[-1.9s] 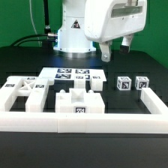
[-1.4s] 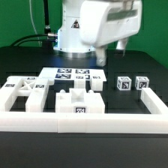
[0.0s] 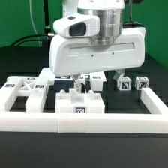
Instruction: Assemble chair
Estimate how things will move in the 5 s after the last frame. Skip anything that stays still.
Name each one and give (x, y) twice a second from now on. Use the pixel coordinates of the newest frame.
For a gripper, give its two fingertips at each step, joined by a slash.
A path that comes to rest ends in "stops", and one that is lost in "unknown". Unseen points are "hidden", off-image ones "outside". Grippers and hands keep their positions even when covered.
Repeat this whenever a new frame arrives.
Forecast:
white chair seat: (80, 103) (80, 103) (80, 103) (79, 103) (88, 104) (105, 106) (119, 108) (124, 108) stops
gripper: (84, 92)/(111, 87) (83, 100)/(113, 98) (88, 103)/(108, 102) (97, 103)/(99, 102) (102, 102)/(103, 102) (125, 108)/(126, 108) (138, 110)/(139, 110) (144, 110)/(146, 110) (140, 111)/(146, 110) (117, 109)/(147, 107) (100, 79)/(130, 77)

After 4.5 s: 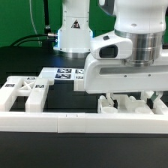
gripper: (117, 109)/(147, 107) (100, 79)/(130, 77) (98, 78)/(127, 75) (100, 80)/(126, 78) (97, 79)/(123, 77) (80, 81)/(105, 78) (83, 79)/(108, 77) (85, 81)/(110, 79) (85, 86)/(109, 84) (87, 87)/(110, 85) (92, 87)/(103, 85)

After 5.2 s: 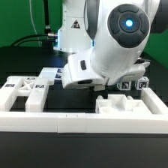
white chair leg: (98, 82) (103, 74) (108, 68) (116, 70) (123, 71) (130, 77) (134, 85) (141, 87) (145, 89) (147, 92) (147, 93)
gripper: (93, 87)/(103, 85) (100, 72)/(111, 71) (101, 71)/(113, 70) (103, 66)/(116, 65) (113, 66)/(127, 65) (121, 68)/(135, 68) (129, 75)/(144, 75) (136, 75)/(151, 74) (141, 78)/(155, 78) (143, 83)/(157, 83) (142, 83)/(157, 83)

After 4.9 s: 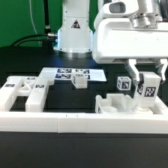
white chair seat: (122, 107) (123, 107) (118, 107) (117, 107) (117, 107) (117, 107) (117, 107) (114, 106) (120, 106) (131, 107) (133, 108)
white chair leg: (147, 92) (145, 94) (136, 94) (134, 94) (134, 94) (134, 94) (134, 94) (132, 94) (139, 94) (149, 94) (152, 93)
gripper: (142, 83)/(157, 83) (129, 83)/(159, 83) (110, 74)/(144, 76) (115, 79)/(147, 79) (120, 80)/(152, 77) (118, 81)/(152, 77) (113, 85)/(149, 83) (121, 85)/(140, 84) (129, 85)/(145, 85) (146, 84)/(160, 85) (148, 83)/(159, 86)

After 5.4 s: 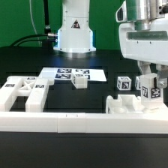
gripper: (150, 83)/(159, 86) (139, 83)/(165, 87) (130, 83)/(165, 84) (132, 86)/(166, 83) (145, 84)/(160, 83) (146, 83)/(162, 84) (149, 83)/(162, 85) (149, 83)/(160, 86) (140, 82)/outside (136, 83)/outside (136, 85)/outside

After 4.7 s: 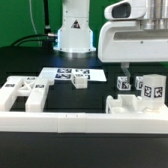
gripper: (135, 84)/outside (137, 86)/(166, 83) (145, 85)/(159, 84) (148, 84)/(164, 85) (152, 83)/(166, 86) (152, 83)/(166, 87) (144, 82)/outside (133, 86)/(166, 85) (141, 87)/outside (151, 87)/(165, 86) (150, 86)/(166, 88)

